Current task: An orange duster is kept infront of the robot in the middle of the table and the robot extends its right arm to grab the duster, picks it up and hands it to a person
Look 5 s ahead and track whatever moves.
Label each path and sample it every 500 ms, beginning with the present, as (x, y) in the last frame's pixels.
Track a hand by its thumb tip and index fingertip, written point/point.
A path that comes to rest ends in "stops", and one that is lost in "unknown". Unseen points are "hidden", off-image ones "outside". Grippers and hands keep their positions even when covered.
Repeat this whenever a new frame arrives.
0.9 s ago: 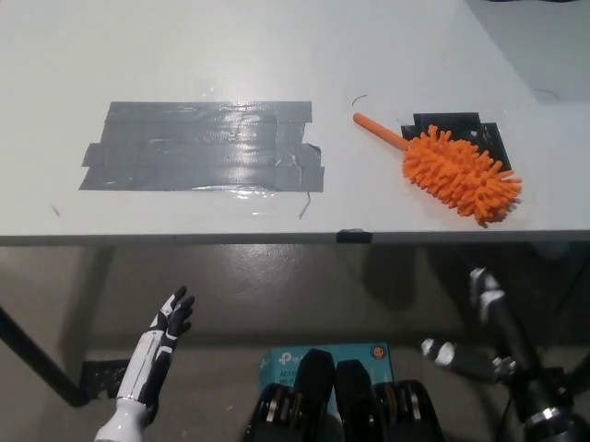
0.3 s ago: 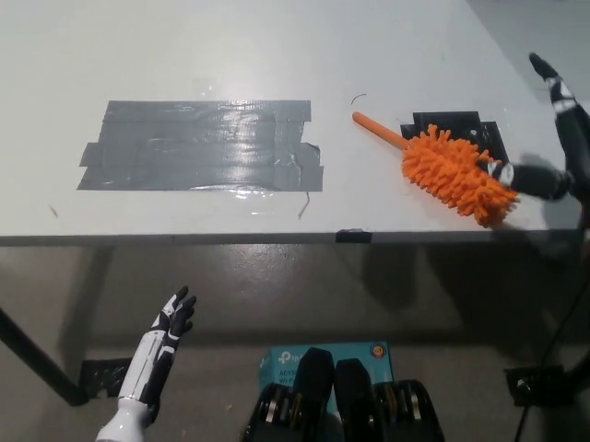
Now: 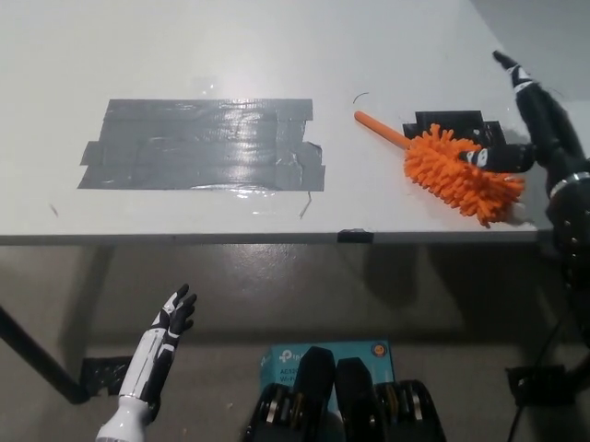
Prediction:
orange duster: (450, 169) (450, 169) (450, 169) (451, 168) (448, 166) (446, 150) (451, 146) (464, 153) (456, 152) (425, 156) (415, 147)
left robot hand: (195, 296)/(186, 286) (195, 292)/(187, 282) (195, 291)/(187, 281) (197, 290)/(188, 280) (198, 285)/(190, 275) (199, 275)/(191, 266) (201, 268)/(192, 259) (201, 269)/(193, 259) (201, 271)/(193, 261) (202, 269)/(193, 259) (200, 264)/(192, 254)
right robot hand: (460, 156)/(495, 53) (435, 182)/(458, 90) (427, 200)/(448, 120) (431, 194)/(445, 120) (432, 195)/(439, 123) (434, 172)/(441, 118) (439, 153)/(455, 115) (457, 143)/(475, 124) (456, 132)/(473, 129) (429, 138)/(445, 138) (423, 131)/(437, 134)

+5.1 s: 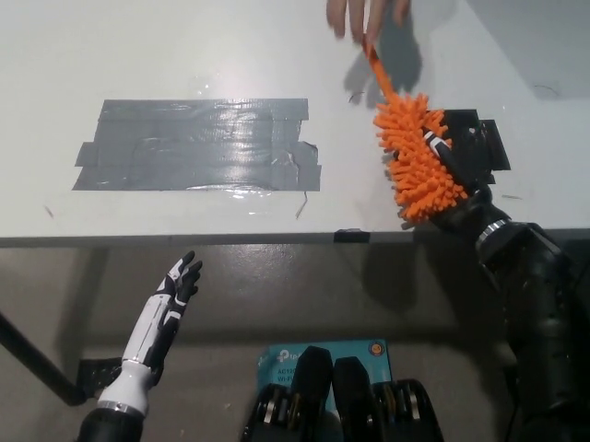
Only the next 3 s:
orange duster: (414, 145) (408, 138) (398, 128) hidden hidden hidden hidden
left robot hand: (200, 262)/(192, 253) (199, 258)/(192, 248) (199, 257)/(192, 247) (199, 258)/(192, 245) (196, 288)/(191, 259) (197, 295)/(191, 265) (198, 296)/(191, 266)
right robot hand: (423, 129)/(437, 132) (418, 125)/(432, 128) (422, 127)/(426, 115) (462, 169)/(432, 119) (483, 298)/(469, 208) (440, 320)/(478, 250) (439, 329)/(483, 250)
human hand: (399, 22)/(371, 42) (388, 79)/(371, 88) (381, 74)/(363, 81) outside outside outside outside

